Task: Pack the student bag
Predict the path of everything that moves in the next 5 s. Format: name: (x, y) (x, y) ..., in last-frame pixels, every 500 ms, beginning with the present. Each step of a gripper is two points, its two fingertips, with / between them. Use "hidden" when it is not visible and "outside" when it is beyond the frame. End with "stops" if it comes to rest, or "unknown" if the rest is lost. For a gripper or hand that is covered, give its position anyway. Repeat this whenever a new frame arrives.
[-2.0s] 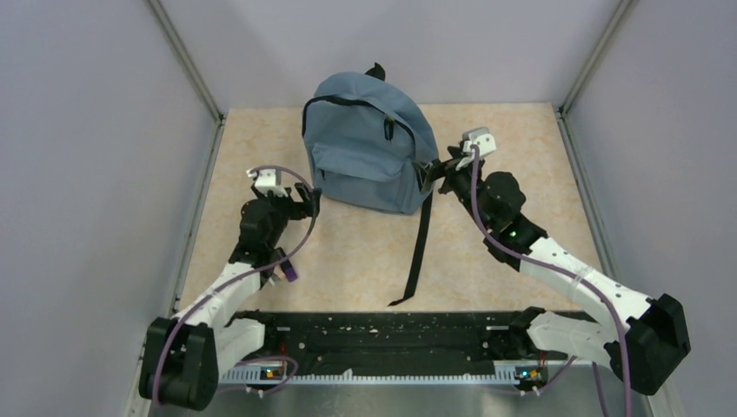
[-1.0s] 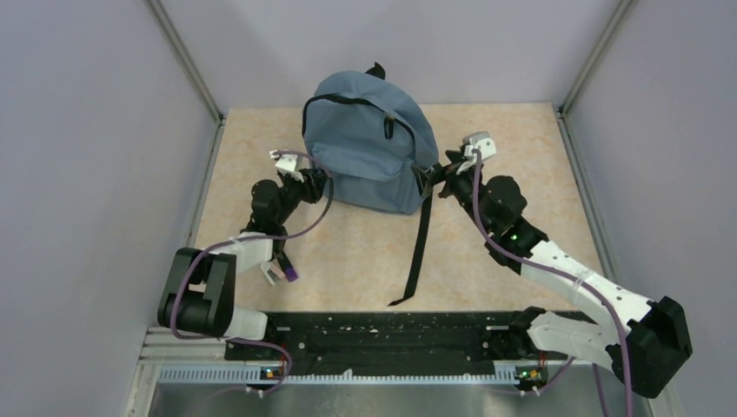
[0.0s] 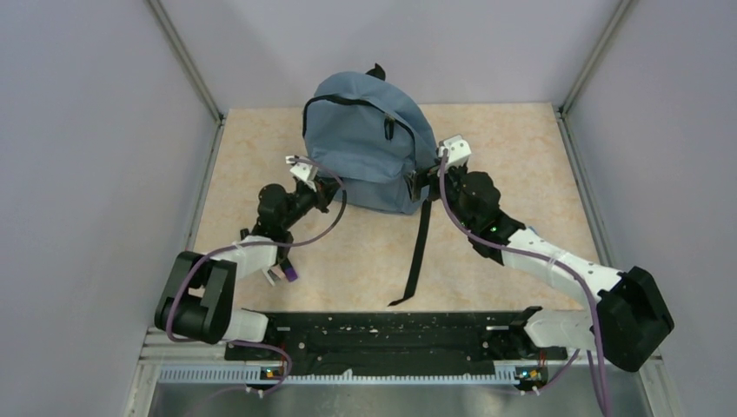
robot's left gripper: (342, 181)/(342, 181) (368, 191)/(368, 191) (365, 197)/(373, 203) (322, 203)/(345, 203) (326, 193)/(348, 189) (331, 184)/(346, 180) (340, 177)/(340, 177) (337, 181)/(337, 181) (332, 186)/(332, 186) (324, 184)/(346, 193) (355, 178)/(373, 199)
robot's right gripper: (404, 173)/(433, 160) (399, 175)/(428, 162) (390, 186)/(417, 174) (375, 210)/(397, 191) (353, 212)/(374, 195) (350, 192)/(364, 184) (356, 186)/(357, 185) (380, 183)/(380, 183) (423, 175)/(423, 175) stops

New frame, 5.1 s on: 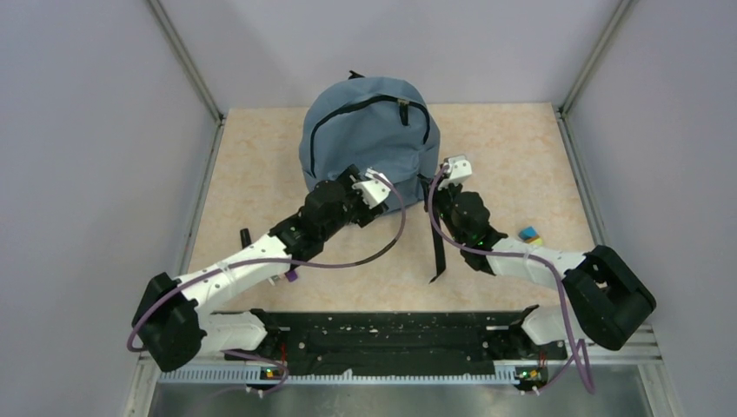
robot's left gripper: (359, 177)/(377, 199) (368, 182)/(386, 204) (357, 190)/(378, 210) (361, 185)/(381, 201) (362, 186)/(380, 203) (367, 190)/(378, 201) (379, 207)/(379, 207) (389, 220)/(391, 222) (381, 211)/(399, 230) (360, 215)/(382, 231) (311, 216)/(343, 220)
robot's right gripper: (422, 178)/(423, 178) (414, 186)/(435, 180) (395, 172)/(414, 160) (382, 174)/(393, 168) (381, 164)/(391, 159) (381, 164)/(390, 159) (382, 162)/(391, 158) (380, 164)/(390, 160) (382, 176)/(402, 163) (388, 176)/(411, 164) (403, 174)/(429, 166)

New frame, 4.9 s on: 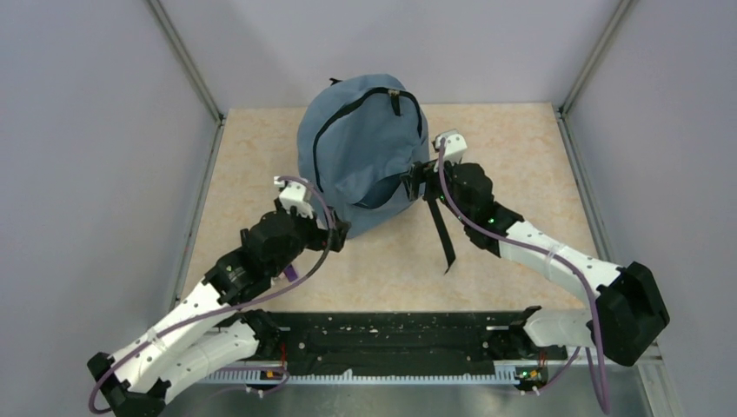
black highlighter with purple cap: (286, 265) (286, 265) (288, 264) (292, 263) (293, 257) (293, 242) (320, 216) (356, 187) (382, 169) (380, 187) hidden
robot's left gripper: (317, 216)/(349, 223) (274, 247)/(302, 233) (274, 262)/(296, 251) (285, 258)/(297, 252) (291, 259)/(299, 255) (288, 243)/(295, 239) (309, 201)/(317, 204) (376, 171)/(383, 178) (380, 165)/(387, 171) (381, 183)/(387, 189) (374, 180)/(390, 194)
robot's right gripper: (402, 175)/(427, 166) (413, 169)/(440, 163) (416, 172)/(442, 167) (415, 174)/(441, 169) (414, 175)/(440, 170) (412, 176)/(438, 170) (417, 180)/(442, 174) (422, 179)/(448, 173) stops

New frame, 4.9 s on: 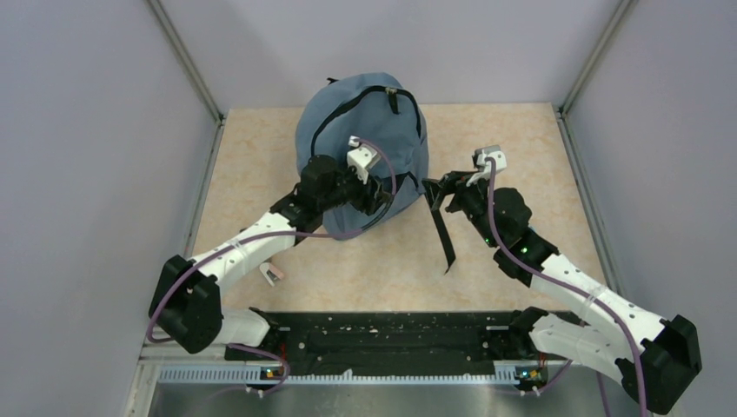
small pink and white stapler: (271, 273) (271, 273) (271, 273) (271, 273) (271, 273) (271, 273) (271, 272) (275, 266) (278, 257) (297, 238) (324, 197)
robot's left gripper: (375, 180)/(391, 195) (350, 177)/(370, 186) (287, 254)/(313, 242) (265, 272)/(291, 251) (262, 285)/(283, 266) (268, 280)/(279, 270) (268, 282)/(283, 267) (270, 277)/(282, 265) (271, 259)/(282, 250) (286, 239)/(296, 234) (320, 187)/(331, 186)

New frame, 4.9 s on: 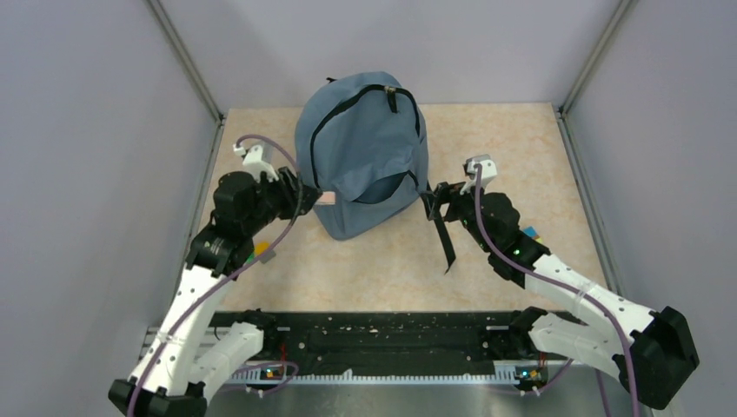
small pink and white stapler: (320, 198) (347, 189) (374, 180) (374, 185) (373, 190) stops
robot's left gripper: (310, 193)/(320, 191) (352, 165)/(363, 165) (367, 173)/(379, 173) (364, 179)/(386, 180) (339, 187)/(365, 189) (282, 210)/(310, 204) (241, 244)/(265, 223) (229, 270)/(245, 243) (242, 252)/(256, 232) (247, 244)/(258, 232) (250, 241)/(255, 235)

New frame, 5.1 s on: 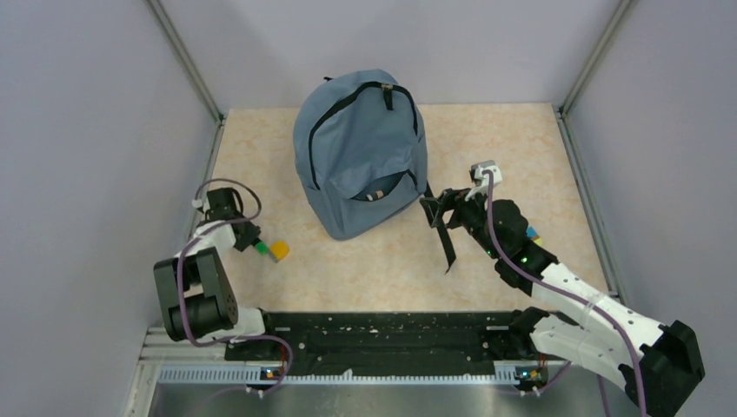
black highlighter with green cap: (254, 242) (254, 229) (277, 205) (329, 195) (373, 178) (384, 182) (383, 187) stops
robot's left gripper: (251, 242)/(256, 236) (251, 229)/(257, 224) (272, 205)/(278, 203) (326, 190)/(332, 192) (381, 170)/(387, 175) (380, 174)/(386, 179) (373, 180)/(384, 190) (365, 173)/(382, 184) (325, 207)/(346, 210) (288, 244)/(309, 235) (267, 259)/(289, 244)
robot's right gripper: (422, 198)/(447, 191) (429, 198)/(455, 193) (434, 196)/(460, 192) (433, 195)/(460, 191) (434, 195)/(461, 191) (437, 193)/(464, 189) (436, 193)/(464, 189) (437, 194)/(468, 189) (450, 189)/(485, 185) (460, 185)/(493, 185) (463, 184)/(496, 184)

